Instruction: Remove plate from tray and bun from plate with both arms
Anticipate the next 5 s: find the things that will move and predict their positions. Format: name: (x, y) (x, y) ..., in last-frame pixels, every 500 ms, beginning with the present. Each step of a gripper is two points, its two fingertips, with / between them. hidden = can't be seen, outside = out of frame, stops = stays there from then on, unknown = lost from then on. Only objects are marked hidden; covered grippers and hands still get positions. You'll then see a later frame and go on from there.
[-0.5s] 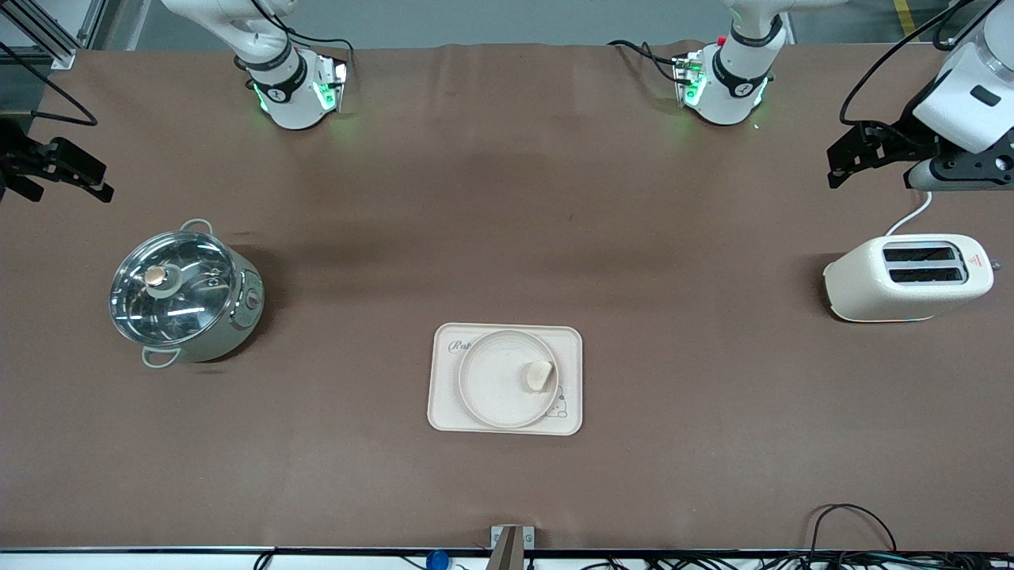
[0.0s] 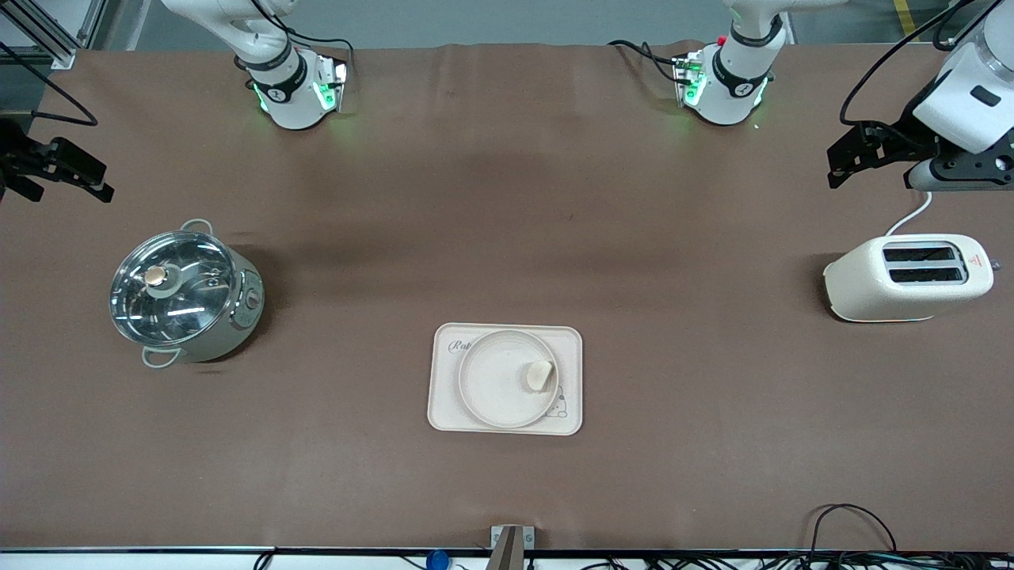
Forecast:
round cream plate: (509, 378) (509, 378) (509, 378) (509, 378) (509, 378) (509, 378) (514, 349) (524, 302) (526, 277) stops
small white bun: (539, 375) (539, 375) (539, 375) (539, 375) (539, 375) (539, 375) (542, 343) (547, 291) (548, 264) (545, 256) hidden
robot's left gripper: (833, 184)/(903, 183) (842, 187)/(912, 185) (842, 188)/(911, 186) (842, 188)/(911, 186) (841, 191)/(910, 189) (840, 192)/(909, 190) (841, 191)/(910, 190) (837, 194)/(905, 193) (825, 206)/(891, 206) (742, 242)/(800, 239) (621, 262)/(671, 254)
robot's right gripper: (43, 196)/(108, 196) (115, 220)/(175, 212) (244, 292)/(293, 281) (337, 327)/(379, 322) (428, 350)/(466, 351) (451, 364)/(474, 366) (469, 373)/(471, 373) (482, 318)/(484, 318) (478, 272)/(484, 271) (449, 286)/(484, 282) (348, 298)/(384, 298)

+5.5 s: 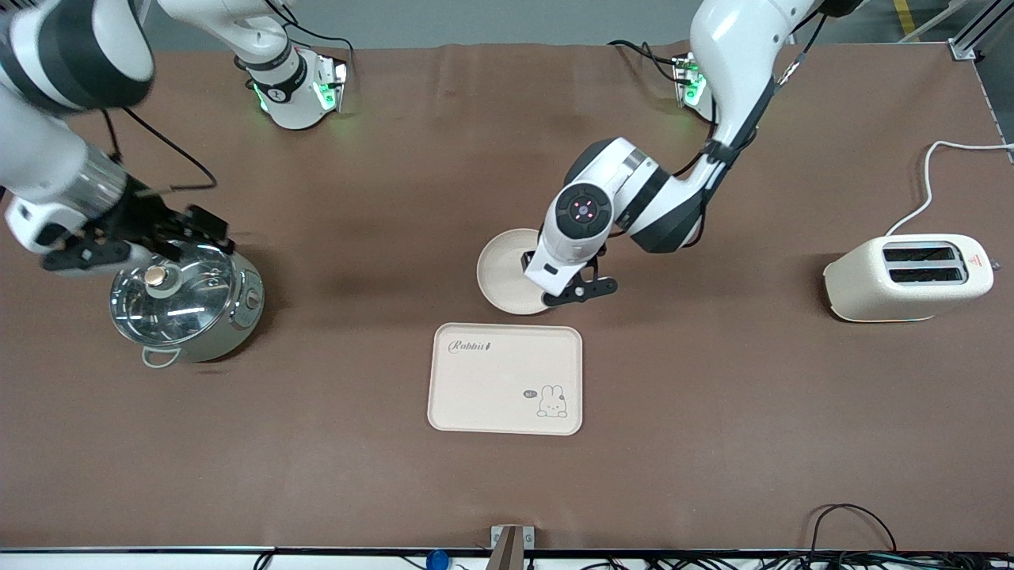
small white bun: hidden hidden hidden hidden hidden hidden hidden (685, 325) (703, 335) stops
robot's left gripper: (539, 267)/(582, 257) (523, 263)/(557, 257) (534, 268)/(563, 264) (531, 264)/(559, 261) (540, 264)/(550, 263) (540, 272)/(549, 271) (608, 310)/(618, 307) (689, 337)/(698, 333) (700, 349)/(715, 341) (717, 368)/(759, 349) (832, 335)/(896, 330)
robot's right gripper: (182, 257)/(231, 250) (84, 180)/(150, 177) (69, 176)/(137, 176) (61, 178)/(128, 179) stops

